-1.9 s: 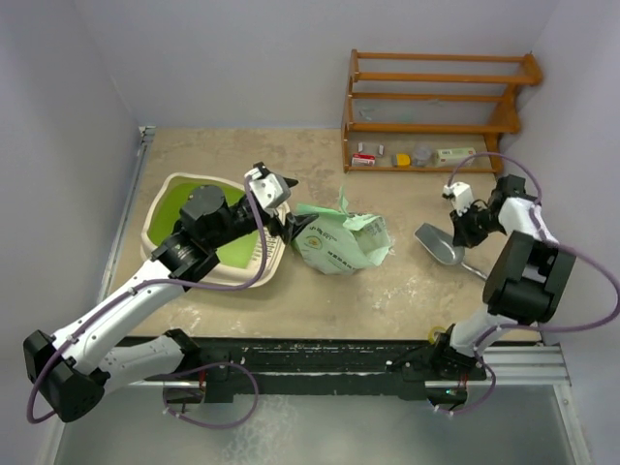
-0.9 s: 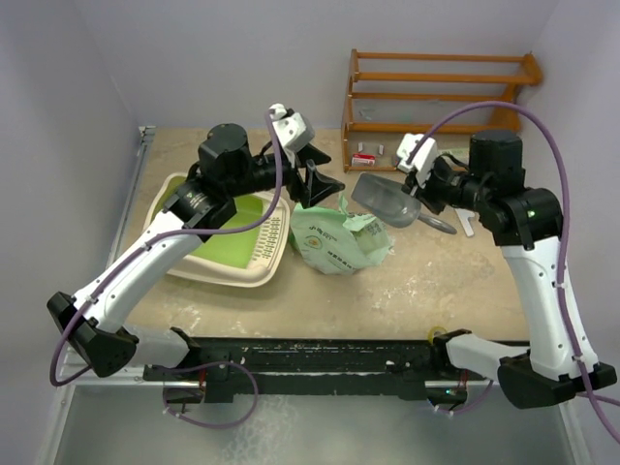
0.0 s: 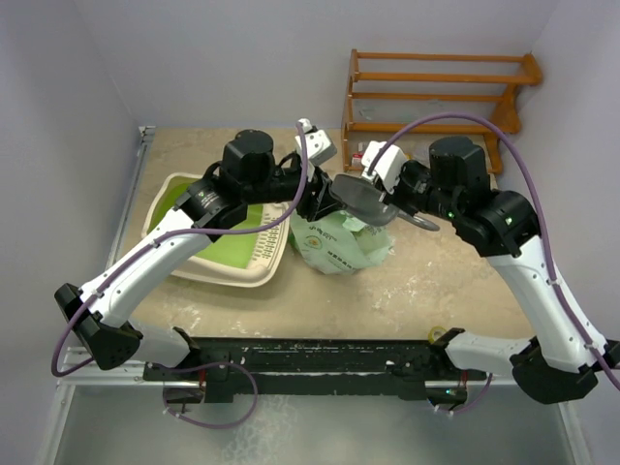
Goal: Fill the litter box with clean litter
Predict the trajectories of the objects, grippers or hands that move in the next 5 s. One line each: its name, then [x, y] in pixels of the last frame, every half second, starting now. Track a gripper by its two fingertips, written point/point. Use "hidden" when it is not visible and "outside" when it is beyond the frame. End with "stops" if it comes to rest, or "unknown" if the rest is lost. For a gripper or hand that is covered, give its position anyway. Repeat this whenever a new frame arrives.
grey metal scoop: [374, 202] [378, 206] [380, 211] [389, 245] [405, 299] [422, 301] [433, 301] [432, 304] stops
robot's left gripper: [338, 188]/[347, 204] [353, 186]/[358, 195] [357, 190]/[358, 191] [340, 183]/[341, 184] [335, 174]/[336, 175] [313, 190]/[317, 194] [304, 200]/[308, 205] [306, 200]/[311, 205] [308, 202]/[312, 207] [304, 201]/[308, 206] [281, 191]/[286, 196]
robot's right gripper: [383, 184]/[383, 184] [388, 190]/[388, 190] [393, 186]/[394, 184] [390, 183]/[427, 148] [395, 194]/[431, 165] [422, 252]/[454, 231] [456, 244]/[490, 236] [444, 263]/[465, 247] [442, 284]/[451, 271] [438, 295]/[444, 284] [437, 297]/[437, 297]

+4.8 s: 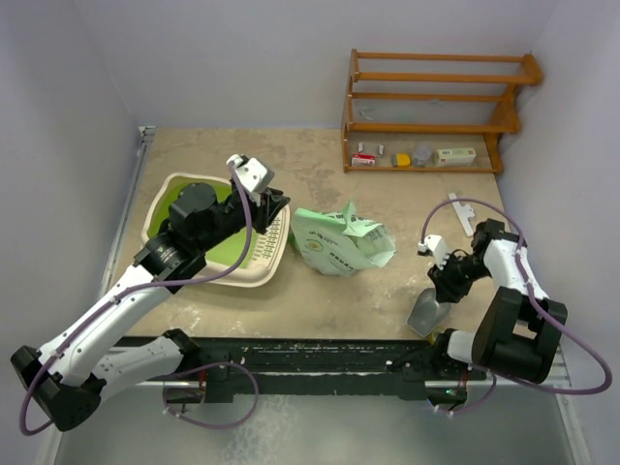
grey metal scoop: [432, 305] [430, 310] [428, 312] [425, 289] [436, 224] [445, 191] [448, 188] [451, 185] [450, 181] [413, 165] [365, 152]
robot's left gripper: [284, 193]/[289, 198] [282, 192]/[287, 196] [282, 191]/[289, 198] [284, 190]/[303, 209] [306, 182]/[326, 203] [386, 202]/[406, 221] [406, 190]/[424, 206] [429, 204]/[431, 206] [427, 201]/[430, 203] [406, 193]/[410, 195] [330, 162]/[334, 164]
robot's right gripper: [436, 300]/[441, 291] [436, 296]/[437, 295] [434, 301]/[438, 294] [432, 284]/[432, 284] [454, 210]/[454, 210] [471, 180]/[472, 180] [472, 183]/[472, 183] [473, 181]/[473, 181] [474, 179]/[474, 179] [458, 183]/[476, 179] [433, 178]/[450, 166]

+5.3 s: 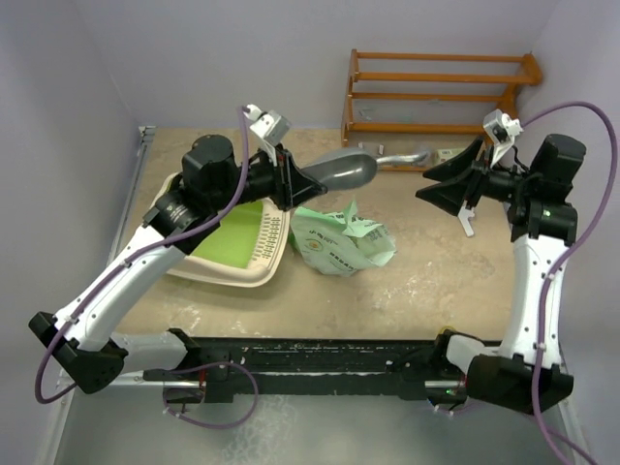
grey metal scoop: [353, 169] [349, 196] [356, 197] [363, 194] [366, 195] [367, 195] stops
robot's left gripper: [323, 183]/[325, 185] [318, 210]/[320, 212] [328, 211]/[330, 213] [333, 207]/[334, 209] [336, 208]/[337, 210] [338, 208]/[339, 210] [339, 208]/[341, 210] [340, 208]/[341, 210] stops
robot's right gripper: [418, 190]/[424, 172] [418, 195]/[421, 175] [414, 200]/[416, 176] [407, 202]/[407, 178] [406, 202]/[406, 177] [404, 204]/[403, 179] [403, 205]/[402, 179] [402, 214]/[401, 188] [400, 187]/[402, 181] stops

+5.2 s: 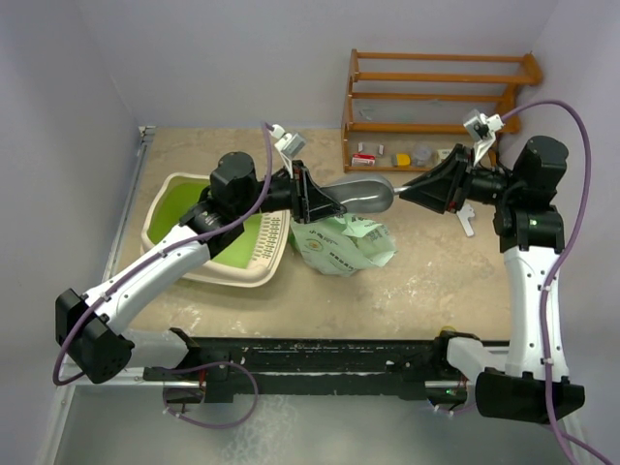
grey metal scoop: [371, 193] [371, 195] [370, 195] [372, 201] [371, 209] [367, 214] [381, 223] [404, 235] [415, 243] [403, 244] [389, 224]
robot's left gripper: [343, 204]/[346, 208] [344, 202]/[345, 204] [343, 200]/[344, 201] [344, 206]/[345, 206] [340, 212]/[341, 212] [335, 191]/[345, 193] [304, 176]/[324, 193] [298, 198]/[316, 219] [313, 210]/[325, 230] [322, 215]/[323, 217] [338, 192]/[340, 194]
robot's right gripper: [401, 191]/[403, 186] [401, 192]/[402, 187] [401, 191]/[402, 187] [401, 195]/[402, 190] [400, 214]/[401, 207] [399, 219]/[400, 214] [405, 205]/[408, 201] [427, 225]/[432, 221] [440, 251]/[446, 246] [427, 241]/[432, 237] [400, 221]/[405, 218]

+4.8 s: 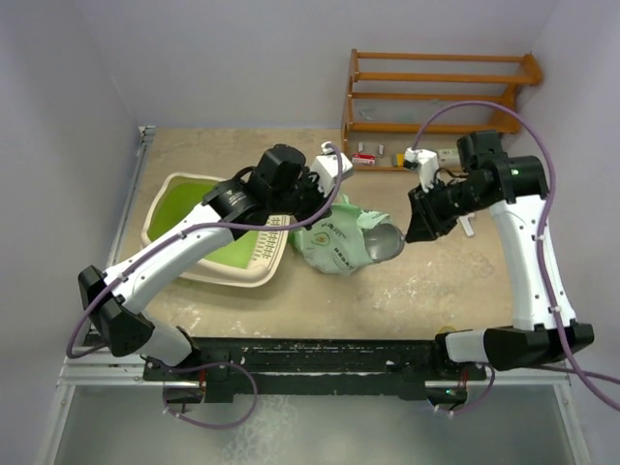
grey metal scoop: [389, 242] [389, 204] [389, 215] [389, 223] [387, 226] [383, 230] [377, 231] [371, 233] [369, 232] [366, 234] [364, 235]
light green litter bag: [340, 238] [345, 222] [345, 224] [344, 230] stops
robot's left gripper: [331, 211]/[332, 213] [346, 169]/[347, 171] [348, 176]/[350, 178] [336, 172]/[344, 183] [330, 182]/[341, 204] [328, 219]/[330, 222] [324, 215]/[324, 217] [328, 212]/[329, 214] [333, 204]/[333, 206] stops
robot's right gripper: [408, 237]/[412, 233] [400, 192]/[405, 188] [406, 213]/[411, 210] [407, 217]/[413, 214] [404, 218]/[409, 215] [399, 222]/[404, 219] [391, 234]/[395, 231] [387, 245]/[391, 242] [384, 241]/[388, 238] [385, 256]/[389, 254] [384, 260]/[388, 258]

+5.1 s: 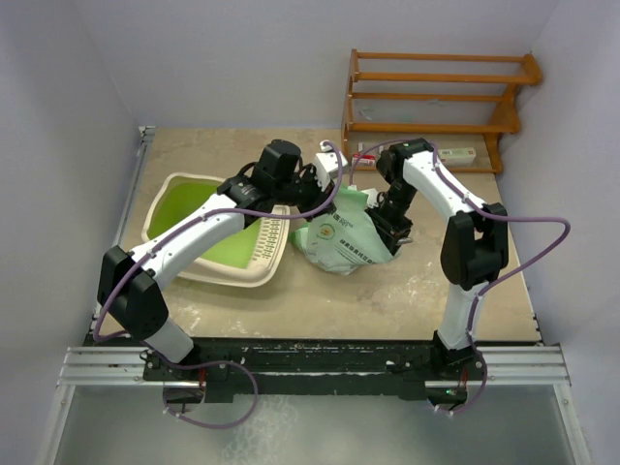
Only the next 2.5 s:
grey metal scoop: [364, 235] [366, 232] [378, 225] [387, 219] [390, 214] [394, 210]
light green litter bag: [344, 234] [344, 230] [345, 227] [346, 222] stops
robot's left gripper: [334, 207]/[335, 208] [334, 202]/[335, 203] [333, 193]/[334, 194] [329, 180]/[332, 185] stops
robot's right gripper: [384, 260]/[388, 258] [386, 253]/[389, 251] [398, 244]/[402, 243] [406, 239]/[411, 238] [409, 236]/[413, 234] [413, 228]/[417, 226]

